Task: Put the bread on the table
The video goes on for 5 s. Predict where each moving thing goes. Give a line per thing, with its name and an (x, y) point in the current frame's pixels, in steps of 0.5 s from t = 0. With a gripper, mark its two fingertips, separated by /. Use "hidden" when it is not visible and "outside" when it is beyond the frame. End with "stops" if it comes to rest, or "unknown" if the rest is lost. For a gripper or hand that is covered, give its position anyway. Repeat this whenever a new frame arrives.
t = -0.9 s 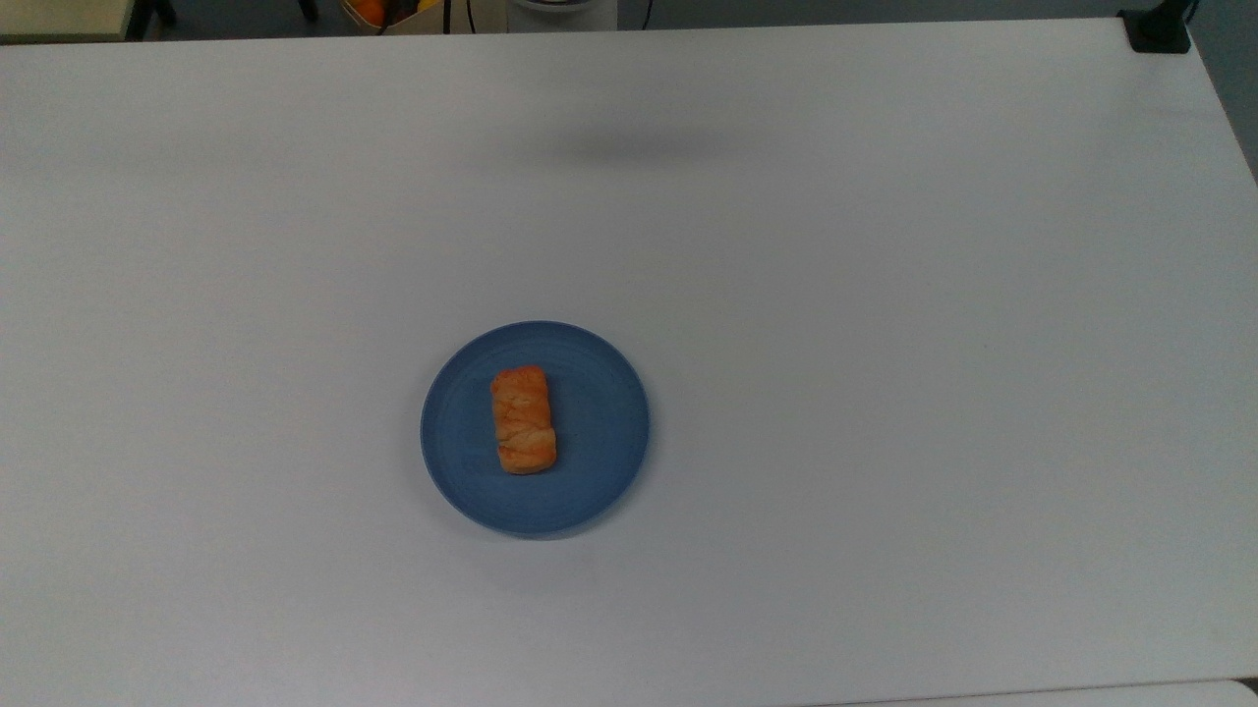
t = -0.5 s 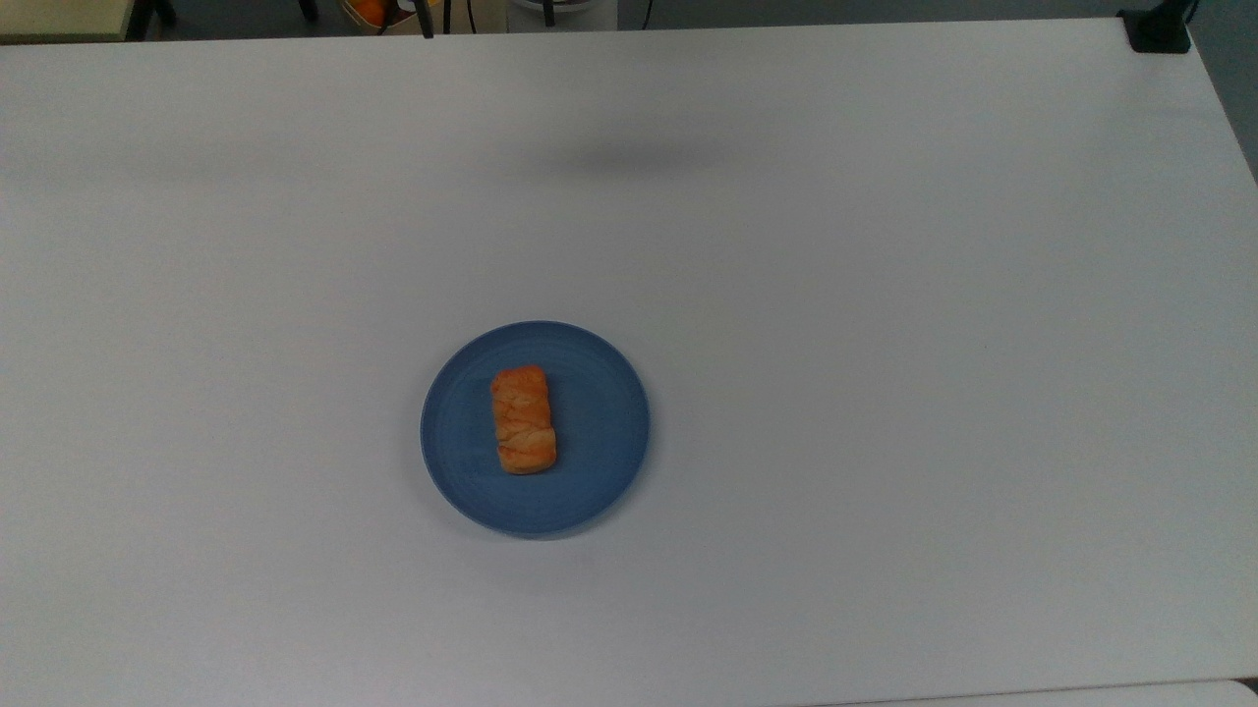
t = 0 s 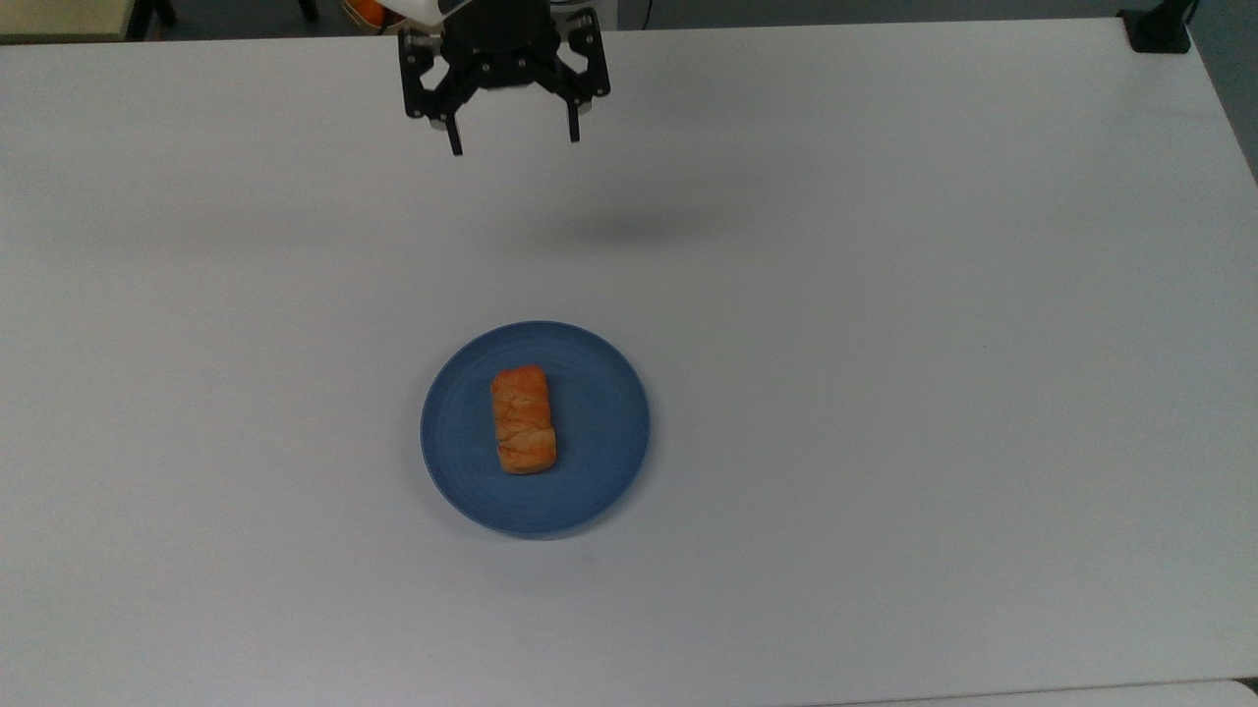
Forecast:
golden bread pastry: (523, 418) (523, 418) (523, 418) (523, 418) (523, 418) (517, 421) (483, 417) (368, 402) (204, 394) (100, 415) (118, 434)
gripper: (460, 151)/(566, 139) (475, 290)/(578, 283) (484, 359)/(580, 354) (478, 392)/(571, 388) (478, 412)/(567, 411) (491, 421)/(540, 420) (469, 421)/(504, 421) (378, 402)/(416, 407) (168, 374)/(208, 382) (78, 412)/(117, 417) (90, 430)/(139, 435)

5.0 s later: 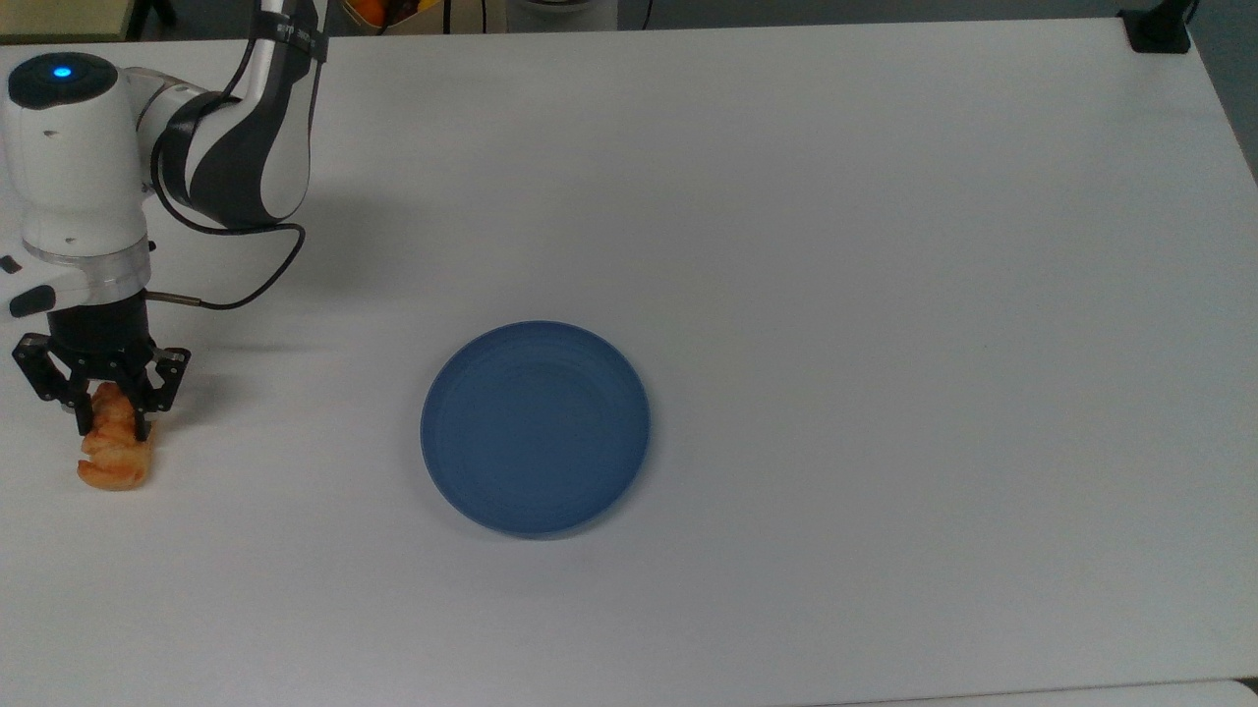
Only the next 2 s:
gripper: (89, 430)/(140, 435) (19, 407)/(123, 420) (3, 238)/(113, 254) (261, 45)/(361, 61) outside

